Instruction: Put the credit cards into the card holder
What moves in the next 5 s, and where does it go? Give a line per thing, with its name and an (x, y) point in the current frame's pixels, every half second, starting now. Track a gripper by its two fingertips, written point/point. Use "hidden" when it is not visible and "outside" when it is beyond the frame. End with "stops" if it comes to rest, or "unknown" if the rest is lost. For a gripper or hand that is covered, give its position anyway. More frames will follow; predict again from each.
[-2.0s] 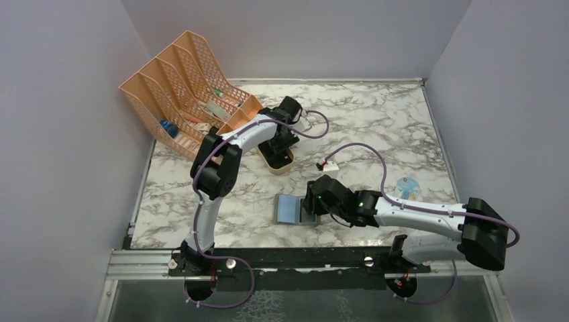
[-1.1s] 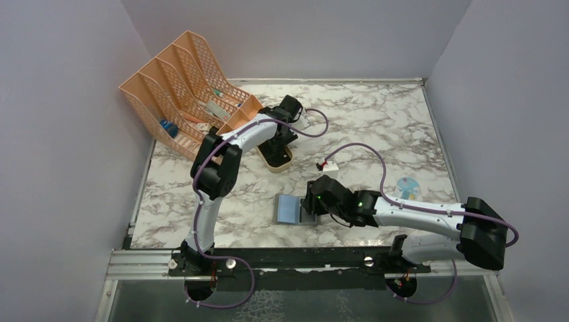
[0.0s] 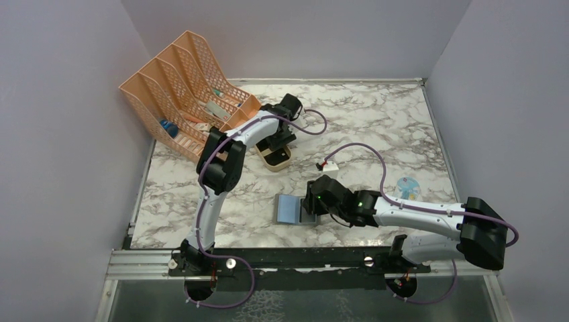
robot's left gripper: (263, 135)/(270, 147) (263, 134)/(269, 146) (262, 132)/(268, 145) (263, 131)/(267, 141) (267, 134)/(269, 139) (265, 131)/(269, 141) (266, 133)/(269, 139) (267, 134)/(269, 139) (266, 133)/(268, 138) (267, 135)/(267, 135) (269, 132)/(269, 132)

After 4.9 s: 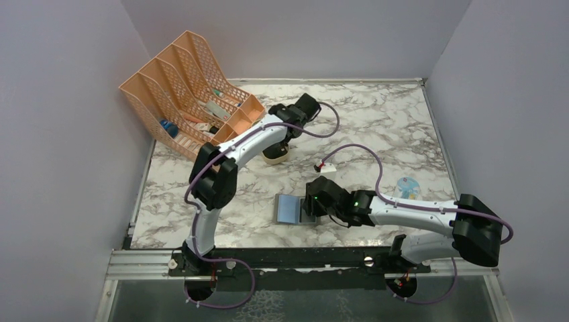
black credit card: hidden hidden (290, 173) (294, 182) (298, 192) (296, 194) (295, 199) (298, 204) (301, 206) stops
robot's left gripper: (269, 134)/(269, 134) (270, 147)/(270, 147) (284, 175)/(284, 175) (289, 190)/(289, 190) (290, 194)/(290, 194) (290, 195)/(290, 196) (276, 182)/(285, 184) (270, 201)/(274, 201) (273, 207)/(274, 207) (274, 208)/(275, 208) (276, 211)/(276, 211)
robot's right gripper: (303, 205)/(312, 204) (303, 206)/(311, 205) (299, 193)/(306, 193) (305, 189)/(313, 190) (306, 188)/(310, 189) (304, 190)/(305, 190) (301, 194)/(302, 194) (302, 193)/(302, 193) (308, 197)/(309, 197) (309, 203)/(310, 203) (308, 205)/(309, 205)

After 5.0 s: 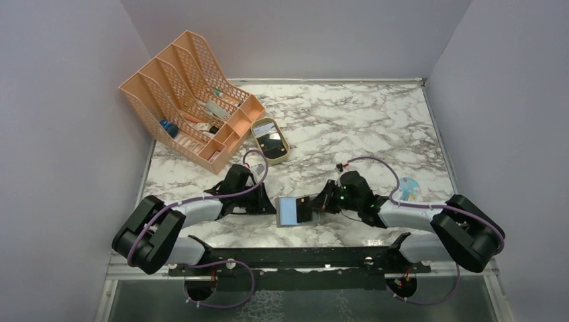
robot's left gripper: (276, 211)/(276, 211) (277, 213)/(278, 213) (277, 213)/(278, 213) (279, 213)/(279, 213) (280, 212)/(281, 211) (281, 212)/(281, 212) (281, 212)/(282, 212) (282, 212)/(282, 212) (283, 211)/(284, 211) (278, 200)/(281, 200) (281, 211)/(282, 211)
robot's right gripper: (308, 205)/(309, 205) (311, 206)/(312, 206) (311, 207)/(311, 207) (308, 203)/(309, 203) (306, 201)/(307, 201) (303, 205)/(305, 206) (305, 205)/(313, 206) (301, 207)/(308, 209) stops

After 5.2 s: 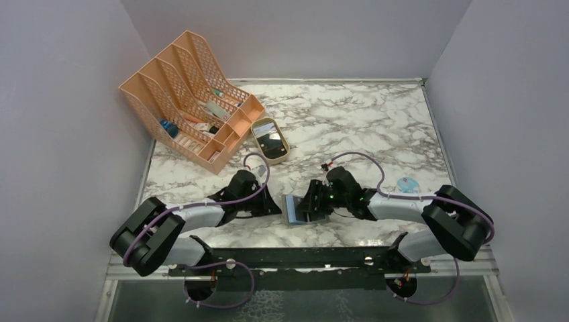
robot's left gripper: (281, 211)/(281, 211) (284, 198)/(284, 198) (283, 209)/(283, 209) (284, 209)/(284, 209) (284, 209)/(284, 209) (284, 206)/(284, 206) (285, 196)/(291, 195) (288, 199)/(294, 198) stops

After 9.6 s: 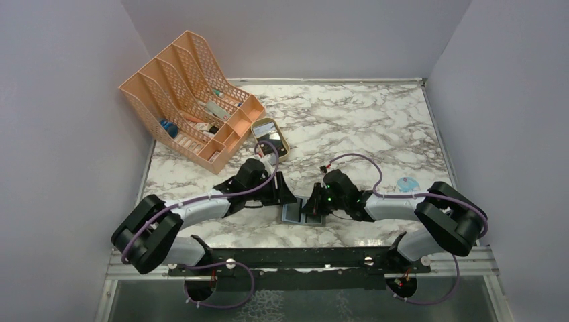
grey card holder with blue sleeves: (301, 211) (301, 211) (301, 211) (301, 211) (301, 211) (301, 211) (301, 211) (304, 211) (308, 212) (312, 213) (313, 213)
robot's left gripper: (288, 201)/(297, 200) (287, 203)/(296, 202) (287, 203)/(295, 202) (287, 203)/(296, 202) (287, 203)/(295, 202) (286, 203)/(295, 202) (285, 205)/(294, 204) (290, 203)/(298, 202) (296, 202)/(304, 201) (306, 202)/(314, 201) (318, 204)/(326, 203)
robot's right gripper: (302, 210)/(303, 210) (302, 210)/(303, 210) (302, 210)/(303, 210) (302, 210)/(303, 210) (302, 210)/(303, 210) (302, 210)/(303, 210) (302, 210)/(303, 210) (300, 209)/(304, 210) (301, 204)/(310, 204) (315, 199)/(323, 199) (326, 196)/(334, 197)

